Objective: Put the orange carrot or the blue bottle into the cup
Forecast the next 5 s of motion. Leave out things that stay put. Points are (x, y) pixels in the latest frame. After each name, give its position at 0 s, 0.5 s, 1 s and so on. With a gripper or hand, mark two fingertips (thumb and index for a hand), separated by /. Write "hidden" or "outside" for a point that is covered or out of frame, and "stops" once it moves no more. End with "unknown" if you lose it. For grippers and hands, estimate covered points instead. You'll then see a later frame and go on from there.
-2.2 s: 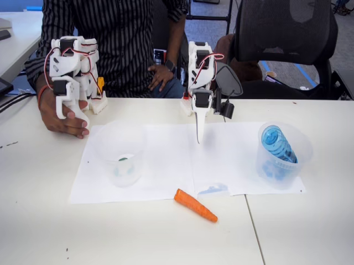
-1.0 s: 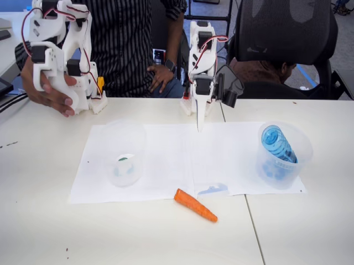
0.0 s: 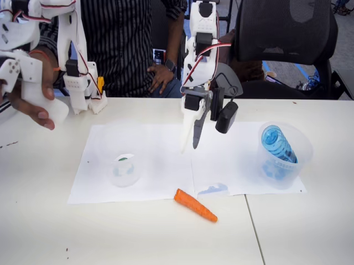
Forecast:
orange carrot: (194, 205) (194, 205) (194, 205) (194, 205) (194, 205) (194, 205) (194, 205) (195, 204) (196, 200) (196, 194) (194, 167)
robot gripper: (183, 153)/(195, 149) (181, 169)/(193, 159) (178, 188)/(191, 172) (176, 205)/(189, 184) (176, 213)/(189, 191) (175, 218)/(189, 193) (175, 216)/(189, 193) (180, 210)/(189, 193) (184, 202)/(189, 193) (184, 196)/(189, 187) (181, 169)/(187, 159)
hand on the left: (52, 99)/(1, 99) (46, 110)/(1, 114) (42, 124)/(1, 132) (39, 138)/(1, 148) (38, 146)/(1, 156) (38, 149)/(1, 160) (36, 150)/(1, 161) (37, 146)/(3, 172) (37, 138)/(10, 158) (32, 115)/(6, 133) (24, 78)/(8, 97)

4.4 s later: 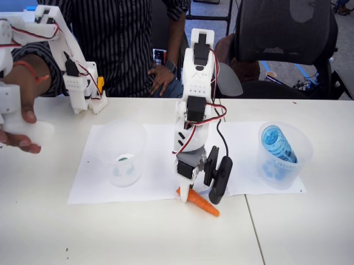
orange carrot: (196, 200) (194, 172) (192, 145) (152, 122) (131, 110) (128, 118) (128, 123) (121, 120) (119, 126) (114, 160) (115, 161)
robot gripper: (184, 202)/(189, 193) (181, 174)/(187, 165) (178, 146)/(185, 137) (139, 122)/(148, 115) (117, 107)/(128, 103) (114, 113)/(125, 110) (113, 119)/(125, 115) (107, 116)/(119, 114) (106, 116)/(118, 115) (101, 117)/(118, 116) (103, 115)/(120, 114)
hand on the left: (33, 123)/(6, 140) (26, 85)/(8, 104) (18, 47)/(10, 68) (2, 42)/(0, 69) outside outside outside outside outside outside outside

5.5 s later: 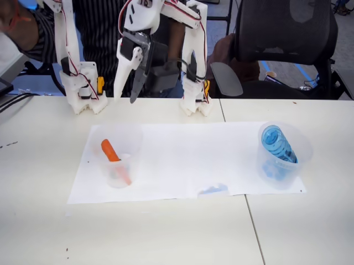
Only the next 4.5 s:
robot gripper: (116, 103)/(132, 103) (171, 40)/(176, 54) (198, 26)/(197, 44) (198, 71)/(197, 82) (201, 106)/(199, 112) (208, 120)/(204, 124) (205, 134)/(202, 137) (203, 144)/(201, 144) stops
hand on the left: outside (44, 0)/(27, 0) (62, 16)/(41, 4) (69, 47)/(42, 29) (78, 72)/(56, 62) (82, 85)/(63, 76) (86, 98)/(67, 94) (88, 105)/(70, 108) (88, 107)/(72, 112) (88, 107)/(74, 114)
hand on the right: (149, 69)/(150, 89) (149, 69)/(150, 89) (149, 68)/(150, 89) (149, 69)/(149, 89) (148, 69)/(149, 89) (149, 69)/(149, 89) (149, 69)/(149, 89) (139, 64)/(138, 83) (91, 42)/(81, 54) outside

